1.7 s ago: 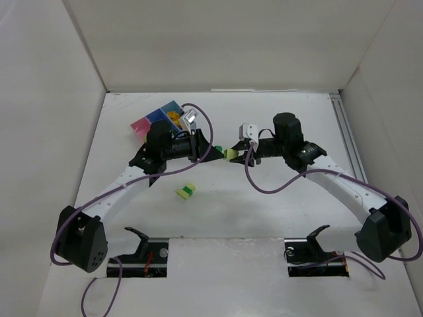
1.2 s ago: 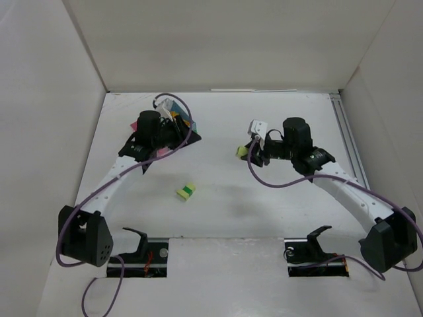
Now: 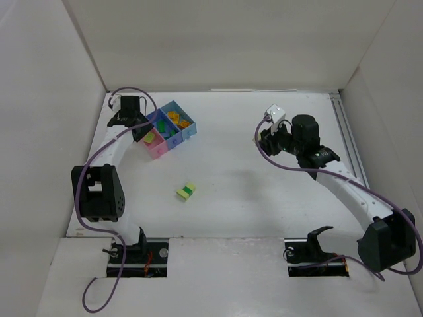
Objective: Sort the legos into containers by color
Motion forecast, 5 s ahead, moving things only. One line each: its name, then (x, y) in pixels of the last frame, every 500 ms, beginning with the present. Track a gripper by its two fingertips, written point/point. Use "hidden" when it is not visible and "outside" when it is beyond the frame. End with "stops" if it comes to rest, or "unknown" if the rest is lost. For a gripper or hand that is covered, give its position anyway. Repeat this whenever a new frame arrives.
lime lego brick: (256, 139) (258, 139) (258, 139) (259, 138) (259, 138) (260, 139) (256, 142) (234, 158) (235, 157) (235, 154) (224, 146)
lime lego brick: (260, 139) (260, 139) (260, 139) (261, 138) (262, 138) (262, 139) (259, 142) (239, 158) stops
robot's left gripper: (143, 134)/(148, 129) (143, 134)/(149, 130) (149, 131)/(155, 127) (156, 128)/(161, 124) (159, 128)/(166, 123) (158, 129)/(169, 121) (165, 121)/(186, 112) (221, 146)/(237, 149) (228, 155)/(236, 158) (233, 154)/(236, 156) (217, 143)/(221, 144)
robot's right gripper: (256, 142)/(262, 136) (257, 142)/(263, 136) (257, 142)/(263, 136) (258, 141)/(264, 136) (260, 141)/(266, 135) (260, 142)/(266, 137) (255, 145)/(261, 139) (232, 167)/(233, 157) (232, 162)/(234, 152) (232, 160)/(234, 150) (235, 161)/(238, 151)

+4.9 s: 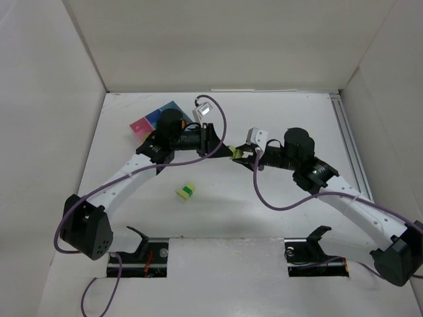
lime lego brick: (232, 151) (182, 124) (149, 138) (148, 138) (152, 140) (155, 142) (155, 142) hidden (155, 142) hidden hidden
lime lego brick: (238, 154) (246, 156) (254, 150) (256, 148) (256, 148) (245, 145) (197, 136) (150, 139) hidden hidden hidden
robot's left gripper: (228, 150)/(232, 151) (178, 128)/(183, 125) (147, 134)/(152, 130) (142, 134)/(148, 129) (139, 138)/(150, 128) (136, 133)/(154, 117) (132, 155)/(147, 134) (127, 162)/(141, 140) (128, 164)/(143, 142) (138, 167)/(156, 150) (173, 182)/(196, 177)
robot's right gripper: (233, 158)/(235, 149) (241, 159)/(245, 150) (250, 151)/(255, 143) (253, 149)/(258, 141) (253, 149)/(258, 141) (250, 148)/(255, 141) (193, 137)/(196, 129) (145, 138)/(149, 131) (145, 140)/(154, 128) (162, 128)/(177, 112) (220, 125)/(237, 113)

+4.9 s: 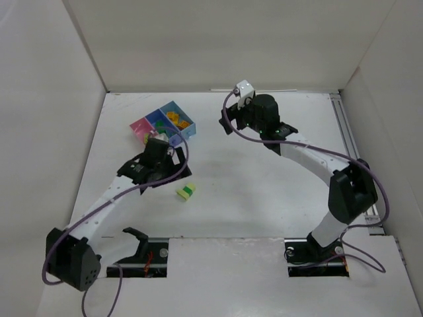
lime lego brick: (191, 188) (191, 188) hidden hidden hidden hidden (219, 138) (218, 136) hidden hidden (150, 141)
green lego brick: (188, 191) (188, 191) (188, 191) (191, 185) (199, 168) (215, 150) (219, 143) (220, 143) (221, 155) (228, 156) (240, 148)
wide lime lego brick: (183, 194) (183, 194) (183, 195) (187, 190) (197, 173) (215, 154) (217, 150) hidden hidden hidden hidden
robot's left gripper: (167, 180)/(190, 173) (179, 183)/(201, 183) (183, 184)/(197, 185) (188, 185)/(195, 186) (197, 158)/(205, 157) (207, 140)/(214, 136) (210, 136)/(216, 131) (209, 134)/(215, 129) (198, 132)/(204, 127) (171, 121)/(176, 115) (151, 130)/(155, 124)
robot's right gripper: (220, 120)/(238, 108) (226, 135)/(243, 121) (229, 137)/(245, 124) (230, 137)/(246, 124) (241, 146)/(258, 132) (223, 163)/(234, 144) (208, 156)/(216, 141) (209, 148)/(213, 142) (213, 162)/(216, 155) (220, 165)/(223, 158) (237, 151)/(241, 146)

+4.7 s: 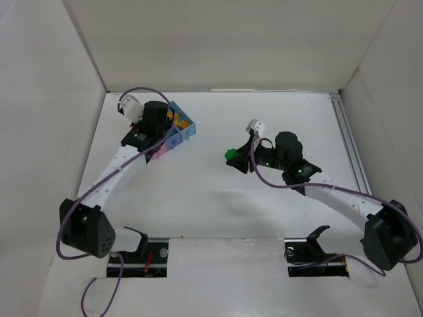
green lego brick: (231, 155) (245, 144) (248, 143) (248, 143) (248, 143) (247, 145) (236, 154) (229, 158) (230, 157) (233, 155) (233, 154)
robot's left gripper: (159, 124)/(163, 117) (149, 131)/(154, 126) (150, 127)/(155, 122) (148, 130)/(153, 124) (147, 135)/(152, 130) (144, 142)/(154, 129) (174, 126)/(194, 117) (225, 147)/(239, 151) (220, 144)/(234, 148) (227, 155)/(234, 158) (228, 155)/(234, 157)
robot's right gripper: (226, 161)/(230, 154) (240, 150)/(245, 145) (242, 148)/(247, 143) (243, 149)/(247, 144) (244, 148)/(248, 143) (243, 150)/(247, 145) (232, 164)/(233, 156) (223, 168)/(223, 160) (225, 163)/(226, 153) stops

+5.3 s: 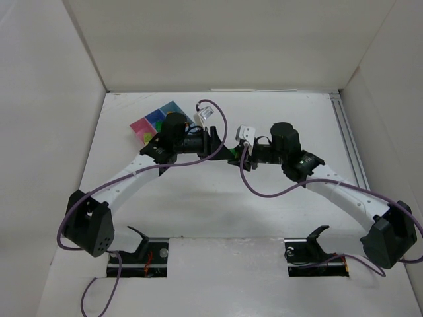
green lego brick: (233, 154) (229, 155) (227, 155) (226, 153) (189, 127) (173, 121) (161, 121) (161, 124) stops
wide lime lego brick: (238, 155) (236, 155) (233, 155) (231, 153) (240, 154) (248, 149) hidden hidden hidden (231, 127) (179, 118)
robot's left gripper: (229, 155)/(234, 156) (223, 149)/(229, 149) (224, 151)/(229, 151) (224, 151)/(228, 150) (185, 127)/(189, 125) (168, 119)/(174, 115) (157, 119)/(162, 115) (157, 125)/(162, 121) (153, 127)/(165, 119) (146, 128)/(165, 112) (144, 147)/(162, 129)
robot's right gripper: (227, 161)/(229, 152) (226, 161)/(228, 152) (223, 161)/(225, 152) (222, 159)/(224, 149) (237, 159)/(240, 150) (241, 153)/(245, 146) (248, 139)/(254, 133) (250, 138)/(256, 132) (250, 138)/(257, 132) (227, 127)/(232, 121) (174, 117)/(178, 111)

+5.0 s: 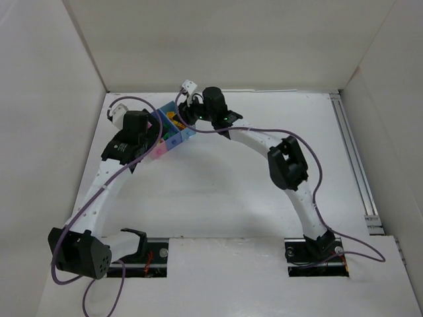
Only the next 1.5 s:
robot's left gripper: (144, 147)/(162, 129) (142, 148)/(161, 130) (142, 149)/(161, 131) (136, 148)/(154, 129)
robot's right gripper: (174, 117)/(178, 111) (173, 117)/(181, 110) (175, 108)/(183, 100) (203, 120)/(216, 106)

